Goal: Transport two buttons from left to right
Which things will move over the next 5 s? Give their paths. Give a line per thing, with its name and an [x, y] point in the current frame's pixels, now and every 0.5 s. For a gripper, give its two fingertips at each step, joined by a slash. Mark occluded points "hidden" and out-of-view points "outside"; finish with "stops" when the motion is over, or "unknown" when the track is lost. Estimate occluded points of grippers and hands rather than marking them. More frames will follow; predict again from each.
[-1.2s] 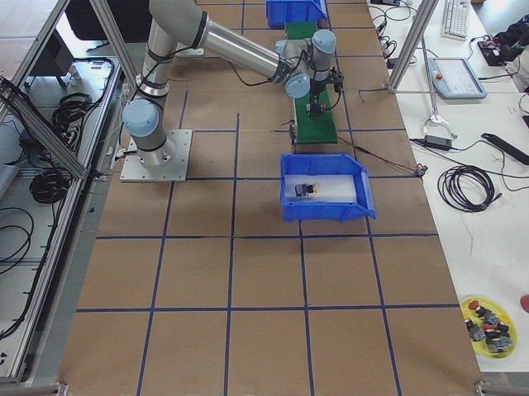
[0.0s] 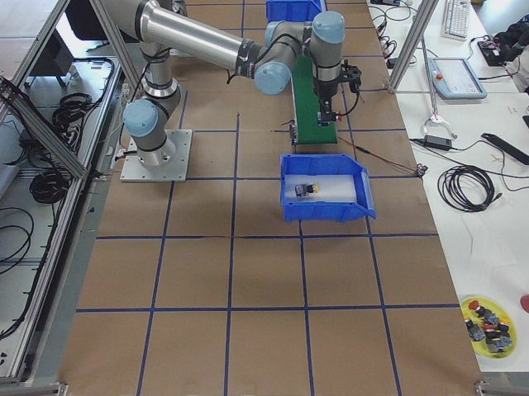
red-capped push button: [327, 118] [335, 144] [343, 171] [342, 183] [338, 187] stops
robot's right gripper: [323, 117]/[324, 125] [327, 152]/[329, 162] [340, 175]/[342, 184] [335, 182]/[337, 192] [331, 184]/[333, 193] [332, 182]/[335, 195] [335, 175]/[339, 192] [326, 140]/[331, 162] [312, 86]/[314, 107] [291, 49]/[290, 68] [282, 46]/[281, 63]

